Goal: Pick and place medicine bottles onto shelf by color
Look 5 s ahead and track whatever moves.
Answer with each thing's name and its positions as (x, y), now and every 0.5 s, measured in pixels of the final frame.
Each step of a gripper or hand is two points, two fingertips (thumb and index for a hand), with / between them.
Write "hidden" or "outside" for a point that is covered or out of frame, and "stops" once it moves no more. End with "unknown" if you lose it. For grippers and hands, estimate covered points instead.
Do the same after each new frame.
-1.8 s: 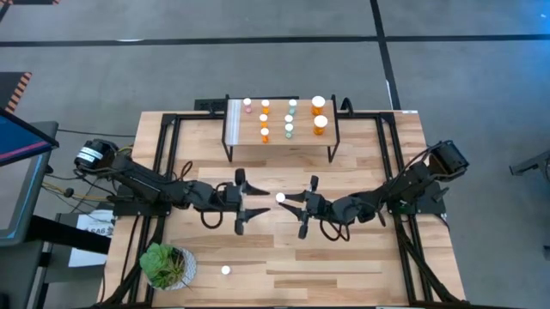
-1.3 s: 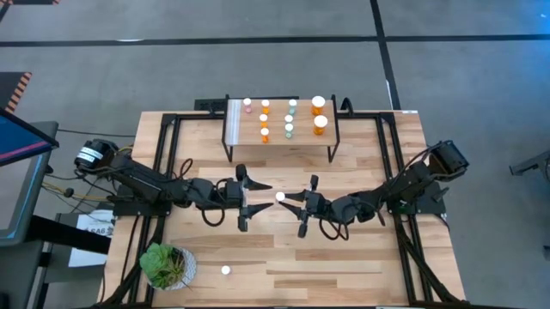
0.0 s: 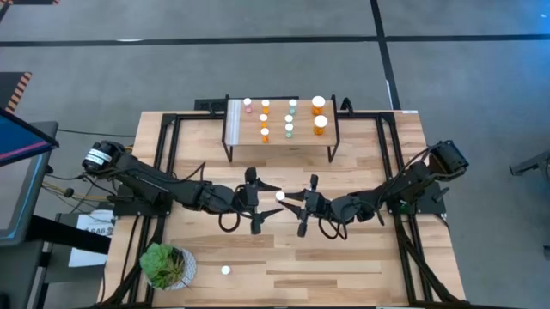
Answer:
pink bottle with white cap: (280, 197) (280, 197) (281, 198) (270, 181) (260, 165) (251, 139) (245, 117) stops
robot's left gripper: (281, 189)/(284, 208) (282, 190)/(284, 205) (283, 194)/(284, 202) (283, 195)/(284, 202) (277, 185)/(278, 192) (249, 128)/(253, 133) (244, 111)/(248, 115) stops
robot's right gripper: (279, 201)/(280, 195) (279, 201)/(281, 195) (279, 202)/(280, 196) (279, 205)/(280, 198) (278, 213)/(282, 196) stops

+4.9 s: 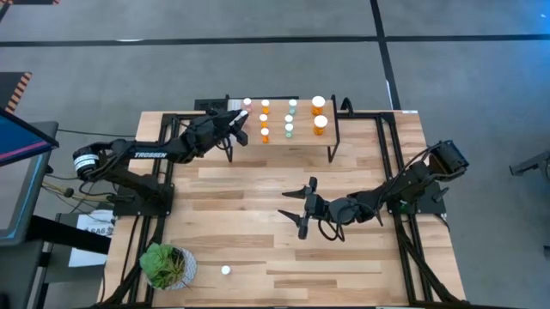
pink bottle with white cap: (245, 116) (245, 115) (246, 113) (248, 115) (249, 116) (247, 119) (248, 150) (253, 209) (258, 213) (258, 216) (257, 217)
robot's left gripper: (243, 111)/(247, 114) (243, 109)/(247, 112) (244, 108)/(248, 111) (245, 110)/(249, 113) (250, 113)/(254, 116) (246, 110)/(250, 113) (250, 146)/(251, 152) (256, 205)/(254, 214) (261, 209)/(260, 217) (260, 213)/(258, 221) (259, 213)/(258, 221)
robot's right gripper: (278, 210)/(282, 193) (277, 209)/(282, 192) (277, 208)/(282, 192) (277, 208)/(282, 192) (277, 208)/(282, 192) (277, 208)/(282, 192) (275, 215)/(277, 198) (279, 227)/(277, 208) (277, 236)/(274, 216) (259, 243)/(257, 222) (256, 232)/(256, 212)

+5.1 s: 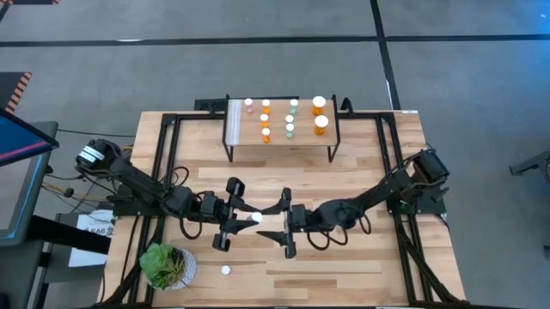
pink bottle with white cap: (257, 217) (268, 226) (269, 225) (265, 225) (262, 226) (261, 227) (259, 227) (255, 194) (252, 159) (250, 121) (248, 119)
robot's left gripper: (260, 213)/(258, 221) (271, 221)/(270, 229) (272, 221)/(270, 229) (270, 224)/(269, 232) (264, 224)/(262, 232) (263, 225)/(261, 232) (262, 225)/(260, 232) (260, 218)/(259, 226) (253, 150)/(257, 156) (249, 115)/(254, 120) (247, 111)/(251, 115)
robot's right gripper: (256, 232)/(256, 212) (258, 238)/(257, 218) (258, 233)/(257, 221) (259, 235)/(258, 225) (258, 233)/(258, 224) (258, 234)/(258, 225) (259, 234)/(259, 225) (261, 237)/(262, 220) (278, 224)/(283, 203) stops

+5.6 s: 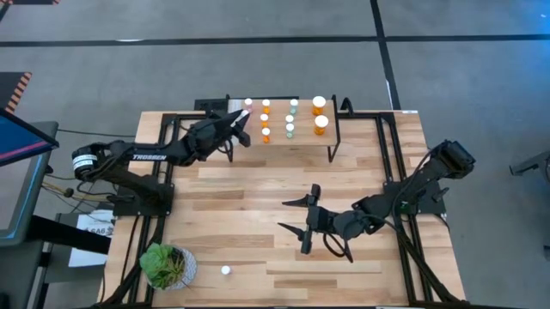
hand (first passer-by) on the left: outside outside outside outside outside outside outside outside outside (167, 9)/(173, 14) (119, 39)/(126, 51)
robot's left gripper: (244, 111)/(248, 114) (245, 113)/(249, 117) (244, 113)/(249, 117) (245, 113)/(250, 117) (246, 111)/(251, 115) (234, 119)/(238, 125) (228, 228)/(225, 237) (234, 275)/(229, 289) (232, 270)/(227, 287) (228, 261)/(224, 277) (229, 263)/(226, 276)
robot's right gripper: (278, 223)/(283, 202) (278, 222)/(283, 202) (278, 222)/(283, 202) (278, 221)/(283, 201) (278, 221)/(283, 201) (278, 221)/(283, 201) (281, 216)/(287, 196) (309, 220)/(318, 199) (308, 216)/(318, 196) stops

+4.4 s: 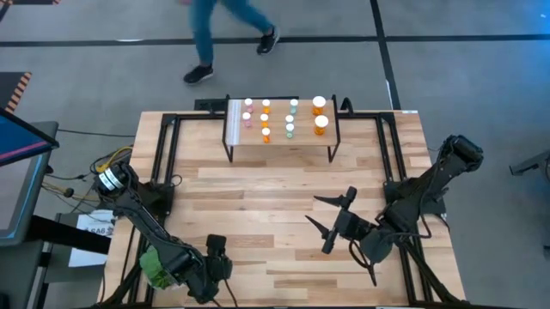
pink bottle with white cap: hidden hidden hidden (241, 245) (244, 179) (247, 130) hidden hidden (247, 131) stops
hand (first passer-by) on the left: (179, 1)/(185, 4) (119, 39)/(126, 51) outside outside outside outside outside outside outside outside outside
robot's left gripper: (228, 260)/(225, 275) (229, 263)/(225, 277) (229, 266)/(228, 273) (238, 259)/(236, 265) (243, 156)/(245, 163) (247, 129)/(250, 134) (245, 127)/(248, 132) (245, 129)/(248, 134) (245, 128)/(249, 135) (241, 124)/(246, 133) (229, 120)/(233, 130)

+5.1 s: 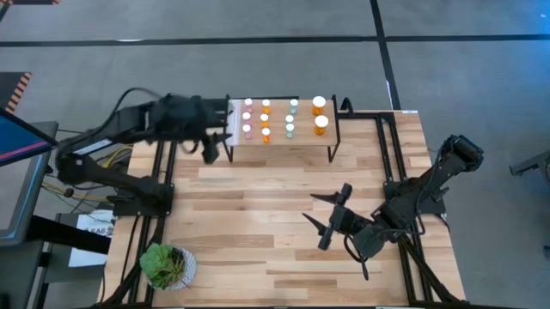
hand (second passer-by) on the right: outside outside outside outside (486, 116)/(480, 123) (428, 100)/(431, 108) outside outside outside outside outside
robot's left gripper: (227, 125)/(231, 134) (221, 150)/(222, 156) (216, 162)/(217, 167) (193, 160)/(193, 164) (193, 166)/(193, 170) (198, 174)/(197, 177) (213, 183)/(213, 186) (214, 189)/(214, 189) (212, 195)/(212, 195) (209, 197)/(209, 198) (212, 200)/(212, 200)
robot's right gripper: (302, 213)/(311, 194) (300, 218)/(307, 198) (306, 216)/(308, 194) (339, 190)/(340, 176) (353, 177)/(353, 175) (362, 173)/(362, 173) (348, 182)/(348, 182) (346, 176)/(346, 176) (346, 167)/(347, 165) stops

